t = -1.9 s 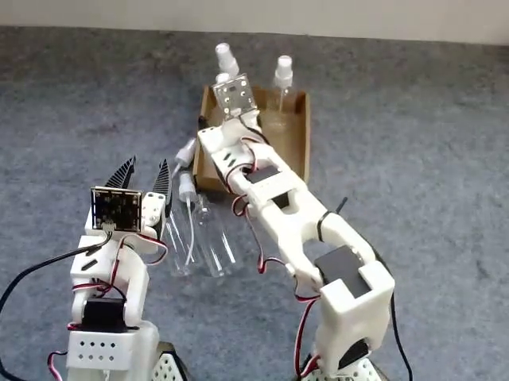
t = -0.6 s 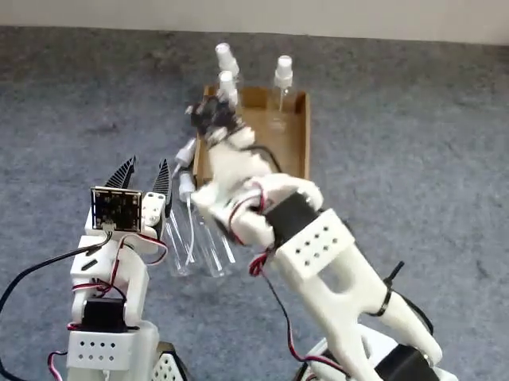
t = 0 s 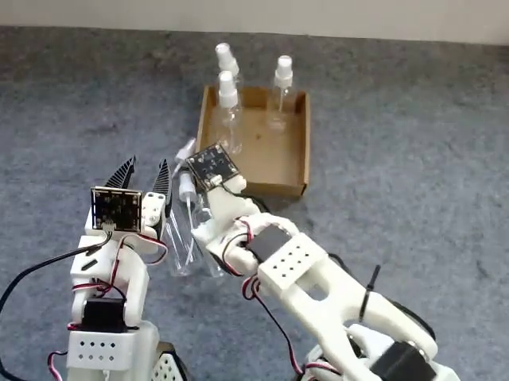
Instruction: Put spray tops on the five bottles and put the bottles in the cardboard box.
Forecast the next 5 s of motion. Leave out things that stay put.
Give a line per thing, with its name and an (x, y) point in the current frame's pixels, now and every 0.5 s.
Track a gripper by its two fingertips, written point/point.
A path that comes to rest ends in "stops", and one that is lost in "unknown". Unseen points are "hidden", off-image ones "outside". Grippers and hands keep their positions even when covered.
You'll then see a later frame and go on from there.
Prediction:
clear plastic bottle: (213, 237) (224, 234) (261, 229) (326, 232) (349, 237) (349, 239) (349, 239) (349, 239) hidden hidden hidden
left gripper: (134, 156)/(165, 159) (134, 156)/(165, 159) (134, 157)/(166, 160) (149, 141)/(178, 149) (155, 134)/(181, 143) (163, 148)/(184, 156) (144, 162)/(160, 168) (102, 171)/(116, 175) (133, 205)/(146, 210) (175, 243)/(187, 250) (179, 253)/(191, 261)
right gripper: (193, 234)/(226, 219) (210, 239)/(236, 226) (251, 240)/(274, 229) (311, 250)/(338, 243) (332, 258)/(361, 252) (331, 260)/(361, 254) (331, 260)/(361, 254) (331, 260)/(361, 254) (352, 257)/(381, 253) (375, 248)/(404, 248) (381, 242)/(410, 242)

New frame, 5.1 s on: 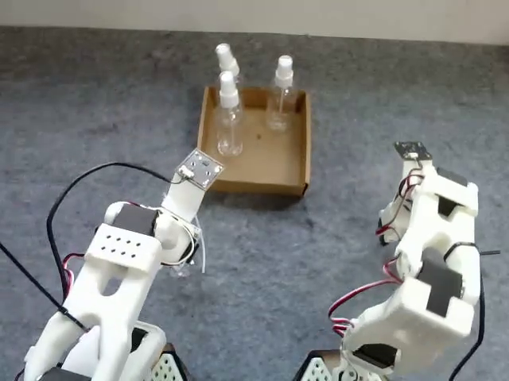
clear plastic bottle: hidden hidden (375, 192) (297, 214) (229, 234) (223, 238) (223, 240) (223, 240) (223, 240) (225, 238) (230, 235)
white spray top with tube: hidden hidden hidden hidden (108, 159) (113, 167) (120, 168) (124, 163) (139, 168) (173, 182) (205, 189)
left gripper: (179, 254)/(191, 262) (179, 254)/(191, 262) (182, 204)/(196, 212) (133, 151)/(154, 152) (89, 128)/(113, 120) (89, 141)/(111, 132) (94, 146)/(116, 137) (99, 143)/(122, 134) (117, 147)/(140, 138) (156, 159)/(180, 155) (190, 168)/(215, 171)
right gripper: (382, 241)/(410, 241) (383, 237)/(413, 237) (356, 177)/(390, 174) (275, 205)/(306, 191) (202, 232)/(233, 209) (191, 236)/(224, 211) (189, 239)/(223, 214) (189, 239)/(223, 214) (189, 239)/(223, 214) (191, 234)/(220, 205) (197, 226)/(220, 194)

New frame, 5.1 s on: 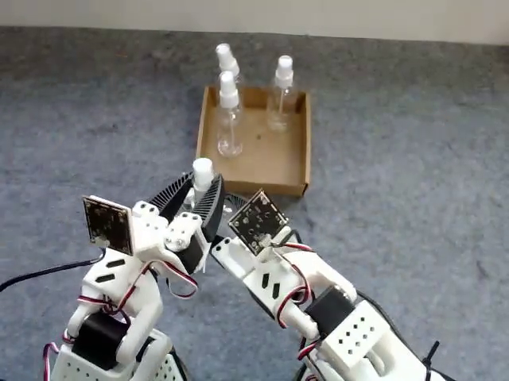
clear plastic bottle: (231, 235) (243, 230) (255, 226) (247, 233) (247, 233) (247, 220) (256, 172) (253, 164) (245, 176) (240, 186) (270, 164)
white spray top with tube: (210, 191) (219, 187) (228, 184) (230, 198) (232, 198) (237, 179) (250, 120) (249, 110) (241, 125) (236, 138) (268, 116)
left gripper: (196, 171)/(221, 175) (192, 173)/(222, 177) (184, 173)/(218, 177) (150, 152)/(183, 153) (183, 160)/(211, 165) (195, 169)/(225, 177) (205, 179)/(241, 194) (210, 182)/(247, 205) (211, 182)/(248, 213) (213, 182)/(250, 220) (211, 177)/(248, 199)
right gripper: (199, 227)/(223, 195) (208, 220)/(232, 188) (217, 213)/(241, 182) (218, 216)/(243, 196) (218, 216)/(243, 196) (221, 201)/(247, 183) (231, 145)/(263, 133) (228, 136)/(263, 125) (219, 151)/(255, 140) (213, 163)/(249, 151) (242, 128)/(278, 117)

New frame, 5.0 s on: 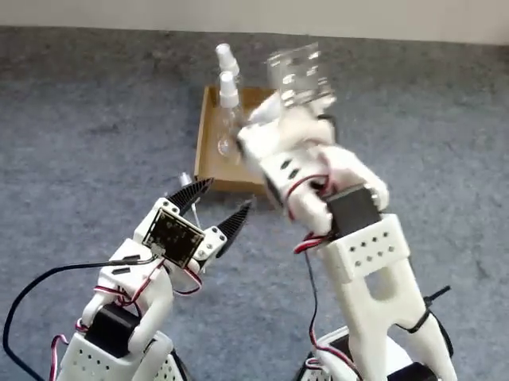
clear plastic bottle: (270, 165) (280, 149) (276, 144) stops
white spray top with tube: (266, 117) (283, 113) (283, 115) (281, 113) (280, 111) (278, 109) (278, 109) (278, 109) (278, 109) hidden hidden
left gripper: (213, 178)/(251, 201) (182, 168)/(193, 173) (182, 168)/(192, 172) (182, 168)/(192, 172) (182, 168)/(192, 172) (182, 168)/(192, 172) (182, 168)/(192, 172) (182, 168)/(192, 172) (182, 168)/(192, 172) (182, 168)/(192, 172) (166, 163)/(178, 166)
right gripper: (240, 129)/(277, 117) (260, 113)/(292, 108) (259, 121)/(291, 117) (259, 121)/(291, 116) (258, 119)/(290, 115) (257, 117)/(291, 112) (257, 116)/(297, 107) (257, 114)/(307, 100) (258, 113)/(317, 93) (258, 98)/(321, 76) (258, 81)/(331, 55)

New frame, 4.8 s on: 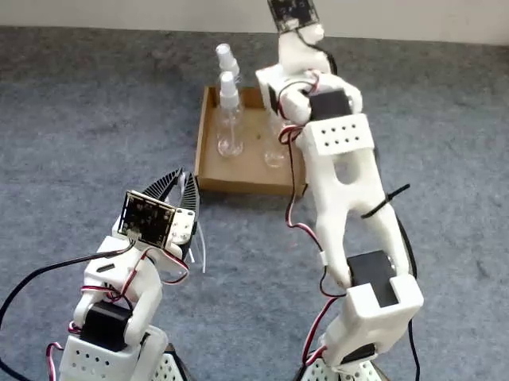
clear plastic bottle: (177, 237) (177, 237) hidden hidden hidden hidden hidden (234, 203) (298, 217) (362, 232) (387, 237)
white spray top with tube: (193, 206) (193, 206) (193, 206) (193, 206) (193, 206) (193, 206) hidden (123, 256) (124, 255) (125, 254) (141, 228)
left gripper: (182, 168)/(192, 172) (141, 154)/(156, 156) outside outside outside outside outside (8, 195)/(17, 191) (47, 217)/(65, 215) (86, 238)/(113, 239) (123, 218)/(150, 223)
right gripper: (260, 79)/(329, 57) (254, 83)/(334, 52) (216, 143)/(281, 114) (178, 203)/(229, 176) (149, 252)/(187, 227) (152, 255)/(184, 233) (163, 248)/(187, 230) (223, 215)/(248, 195) (282, 241)/(310, 223) (342, 266)/(371, 251) (366, 276)/(395, 262)

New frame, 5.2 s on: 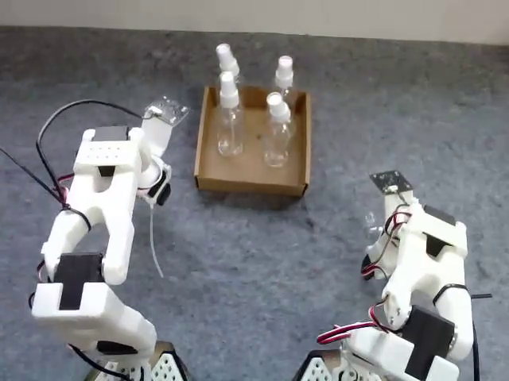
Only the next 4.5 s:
clear plastic bottle: (387, 237) (387, 237) (387, 237) (389, 237) hidden hidden hidden hidden hidden (328, 171)
white spray top with tube: (152, 212) (157, 221) (159, 219) (155, 218) (153, 221) (151, 221) (152, 221) (150, 220) (149, 220) (135, 194)
left gripper: (137, 198)/(161, 205) (137, 208)/(163, 215) (137, 209)/(170, 214) (143, 207)/(170, 211) (144, 210)/(169, 214) (142, 210)/(168, 214) (145, 197)/(167, 200) (146, 198)/(166, 201) (146, 199)/(165, 202) (128, 162)/(149, 163)
right gripper: (366, 276)/(395, 262) (366, 276)/(395, 262) (366, 276)/(395, 262) (367, 276)/(397, 262) (381, 258)/(410, 251) (390, 242)/(419, 240) (391, 230)/(421, 229) (388, 228)/(418, 228) (382, 222)/(412, 221) (330, 186)/(362, 180)

